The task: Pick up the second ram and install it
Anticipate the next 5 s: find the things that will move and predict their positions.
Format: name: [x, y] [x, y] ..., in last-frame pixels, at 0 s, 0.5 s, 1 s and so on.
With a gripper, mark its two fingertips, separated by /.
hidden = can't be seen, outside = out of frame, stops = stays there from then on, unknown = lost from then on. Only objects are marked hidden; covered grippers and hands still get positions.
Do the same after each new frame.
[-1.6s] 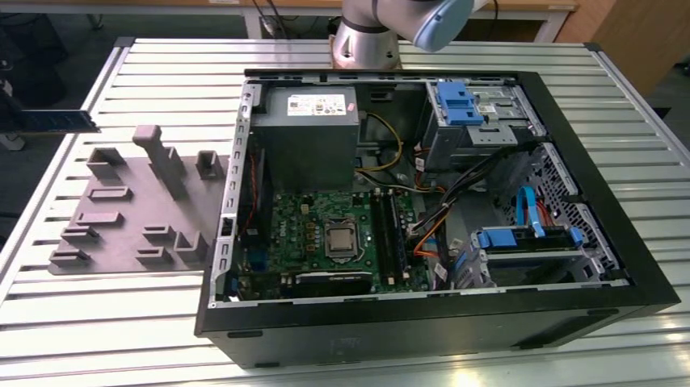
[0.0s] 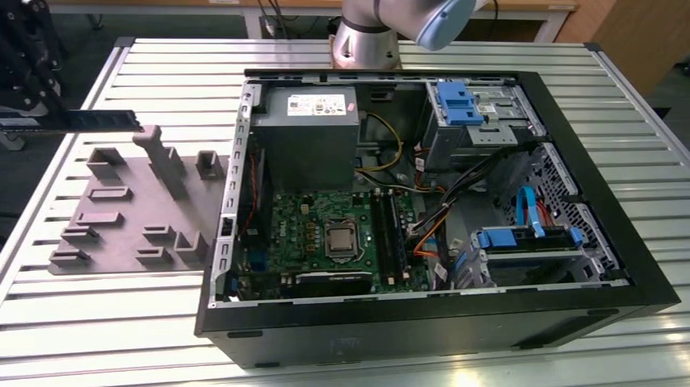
dark blue RAM stick: [69, 121] [80, 121] [92, 121] [103, 121] [114, 120] [126, 120] [137, 120] [148, 119] [159, 119] [170, 119] [184, 119]
gripper: [64, 126]/[62, 129] [77, 126]/[75, 129] [90, 125]/[88, 128] [101, 125]/[100, 128] [112, 125]/[111, 128] [123, 125]/[122, 128] [133, 125]/[132, 128] [144, 124]/[143, 127] [156, 124]/[155, 127] [168, 124]/[167, 127] [180, 124]/[179, 127]

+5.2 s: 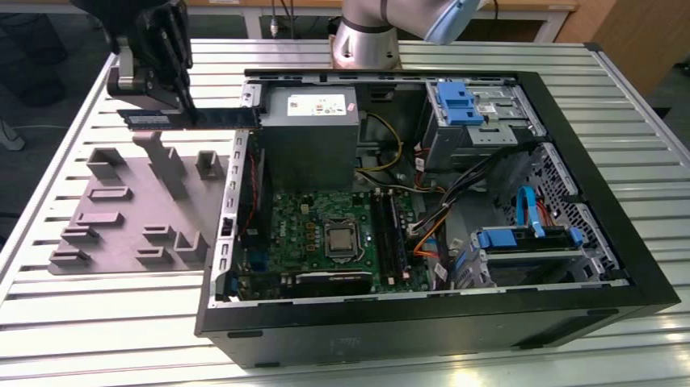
dark blue RAM stick: [190, 118] [201, 118] [213, 118] [224, 118] [235, 118] [246, 118] [258, 117] [270, 117] [282, 117] [293, 116] [308, 116]
gripper: [185, 124]/[185, 127] [198, 123]/[197, 126] [210, 123]/[209, 126] [221, 123]/[220, 126] [231, 123]/[230, 126] [241, 123]/[241, 126] [252, 122]/[251, 125] [262, 122]/[262, 125] [274, 122]/[274, 125] [287, 122]/[287, 125] [302, 121]/[301, 124]

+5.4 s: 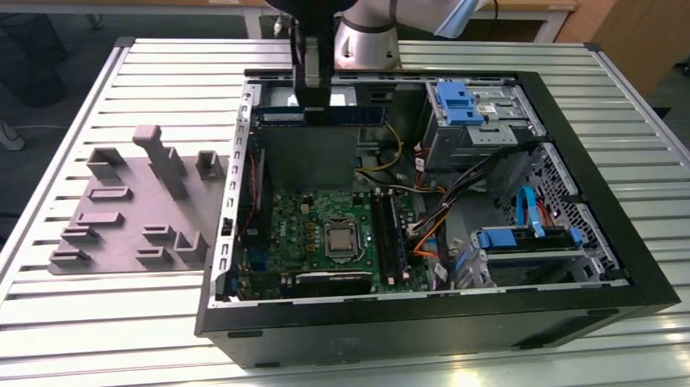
dark blue RAM stick: [320, 116] [337, 116] [351, 115] [367, 115] [383, 115] [394, 115] [400, 115] stops
gripper: [313, 121]/[313, 124] [328, 121]/[328, 124] [344, 121]/[344, 123] [360, 120]/[360, 123] [376, 120]/[376, 123] [389, 120]/[389, 123] stops

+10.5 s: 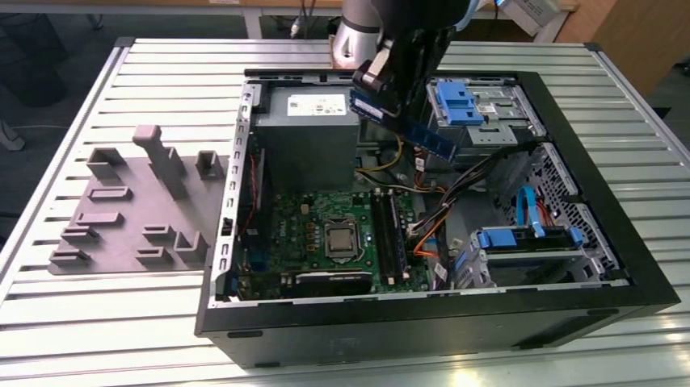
dark blue RAM stick: [402, 125] [401, 126] [401, 128] [400, 129] [399, 131] [398, 132] [398, 134] [398, 135] [398, 137] stops
gripper: [393, 127]/[391, 129] [393, 128]/[390, 130] [393, 129]/[390, 131] [392, 131]/[390, 132] [392, 132]/[389, 133] [392, 134]/[388, 135] [392, 135]/[388, 136] [392, 136]/[388, 137] [392, 139]/[388, 139] [393, 142]/[389, 142] [394, 146]/[390, 146]

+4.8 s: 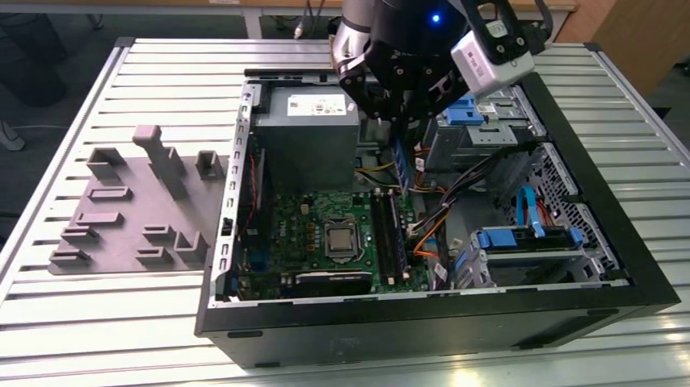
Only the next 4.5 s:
dark blue RAM stick: [399, 140] [399, 144] [399, 146] [399, 146] [399, 150] [397, 157] [396, 165] [395, 175] [394, 183] [392, 189]
gripper: [394, 144]/[390, 144] [394, 149]/[391, 149] [394, 150]/[390, 150] [394, 150]/[390, 150] [394, 153]/[390, 153] [393, 159]/[389, 159] [391, 164]/[388, 164] [390, 168]/[387, 168] [389, 173]/[386, 173] [388, 177]/[385, 177]

